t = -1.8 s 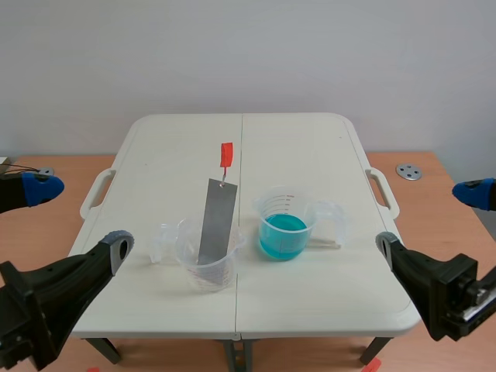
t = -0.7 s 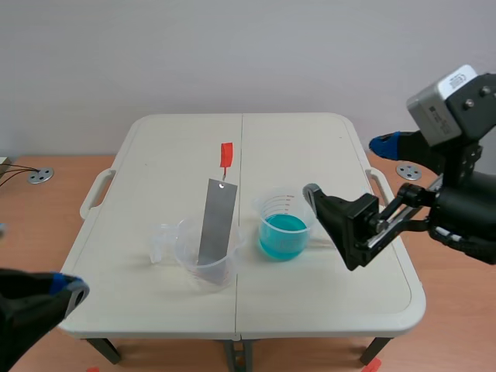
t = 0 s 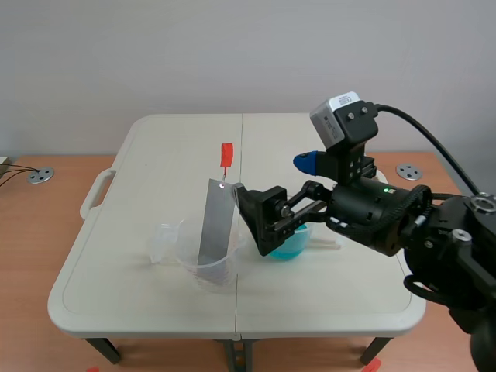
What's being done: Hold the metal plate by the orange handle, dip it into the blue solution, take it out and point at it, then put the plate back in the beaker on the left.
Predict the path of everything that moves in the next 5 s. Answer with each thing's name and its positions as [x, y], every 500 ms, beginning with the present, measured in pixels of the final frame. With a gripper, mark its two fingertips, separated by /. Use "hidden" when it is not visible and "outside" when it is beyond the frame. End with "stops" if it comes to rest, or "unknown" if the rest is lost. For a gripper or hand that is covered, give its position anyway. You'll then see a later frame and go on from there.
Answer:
metal plate with orange handle: [217, 222] [217, 222] [217, 222] [217, 222] [217, 222] [210, 219] [206, 206] [198, 185] [192, 148] [225, 114] [263, 107]
robot's right gripper: [243, 188]/[300, 164] [216, 175]/[269, 160] [196, 163]/[248, 155] [194, 161]/[238, 154] [203, 161]/[227, 157] [210, 160]/[212, 159] [198, 154]/[200, 154] [188, 126]/[189, 126] [177, 89]/[178, 88] [199, 26]/[200, 25] [265, 26]/[267, 25]

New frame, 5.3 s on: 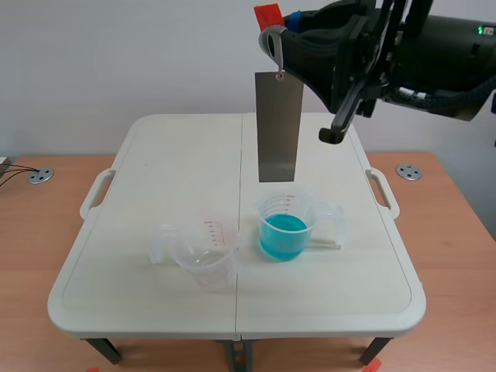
metal plate with orange handle: [277, 110] [286, 105] [293, 102] [293, 104] [294, 106] [294, 108] [294, 108] [295, 109] [296, 119] [293, 137] [288, 170]
robot's left gripper: outside [32, 221]/[32, 221] [144, 202]/[144, 202] [211, 192]/[211, 192] [256, 188]/[256, 188] [257, 175]/[257, 175] [257, 176]/[257, 176] [183, 166]/[183, 166] [27, 225]/[27, 225] outside outside
robot's right gripper: [275, 35]/[276, 34] [284, 31]/[285, 30] [291, 25]/[292, 24] [291, 26]/[292, 25] [291, 28]/[292, 27] [291, 33]/[292, 32] [291, 33]/[292, 32] [291, 32]/[292, 31] [298, 49]/[300, 48] [296, 70]/[297, 69] [288, 108]/[290, 107]

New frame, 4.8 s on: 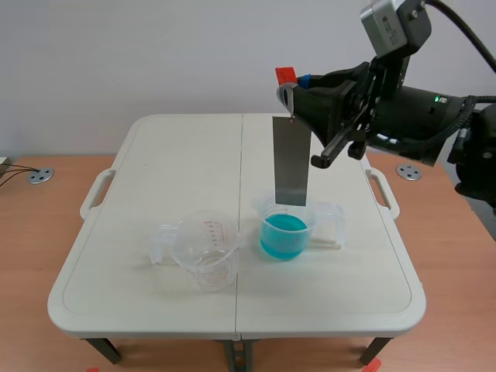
metal plate with orange handle: [291, 148] [283, 194] [281, 203] [281, 205] [281, 205] [281, 205] [281, 205] [287, 190] [282, 150] [286, 117] [296, 95]
robot's right gripper: [290, 89]/[291, 88] [274, 147]/[276, 147] [276, 155]/[277, 154] [276, 154]/[277, 153] [276, 153]/[277, 152] [276, 153]/[277, 152] [276, 153]/[277, 152] [285, 138]/[286, 137] [283, 90]/[284, 89] [290, 42]/[291, 41] [301, 9]/[303, 8]

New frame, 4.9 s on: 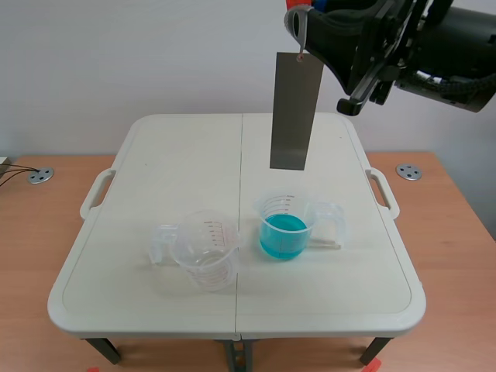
metal plate with orange handle: [295, 95] [297, 95] [298, 95] [298, 95] [298, 95] [298, 95] [298, 94] [298, 93] [289, 91] [262, 95] [223, 113]
robot's left gripper: outside [30, 277]/[30, 277] [132, 207]/[132, 207] [209, 199]/[209, 199] [240, 186]/[240, 186] [236, 177]/[236, 177] [236, 177]/[236, 177] [154, 200]/[154, 200] outside outside outside
robot's right gripper: [300, 14]/[302, 13] [301, 16]/[302, 15] [300, 17]/[302, 16] [300, 17]/[302, 16] [300, 17]/[302, 16] [300, 18]/[302, 17] [300, 18]/[302, 17] [300, 18]/[302, 17] [299, 11]/[300, 10] [265, 19]/[266, 18] [209, 21]/[210, 20]

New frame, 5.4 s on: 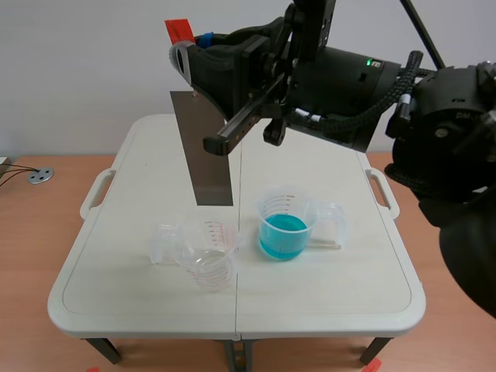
metal plate with orange handle: [201, 132] [165, 153] [162, 158] [158, 163] [165, 181] [174, 210] [182, 235] [186, 241] [191, 238] [196, 237] [203, 229]
robot's right gripper: [186, 53]/[187, 52] [143, 77]/[145, 76] [127, 85]/[128, 84] [128, 91]/[130, 90] [136, 108]/[138, 107] [143, 163]/[145, 162] [153, 187]/[154, 187] [156, 195]/[158, 194] [170, 190]/[172, 188] [174, 187]/[181, 182] [192, 180]/[202, 174]

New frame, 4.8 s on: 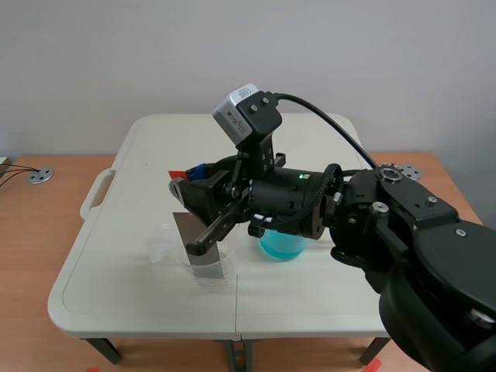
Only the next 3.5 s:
metal plate with orange handle: [198, 238] [211, 216] [215, 222] stops
robot's left gripper: outside outside outside outside outside outside/[38, 153] [72, 151]/[148, 191] [79, 154]/[155, 194]
robot's right gripper: [179, 185]/[188, 178] [191, 181]/[210, 169] [181, 188]/[223, 161] [234, 176]/[286, 139] [313, 199]/[369, 163] [369, 247]/[427, 207] [395, 250]/[462, 199] [403, 243]/[474, 195]

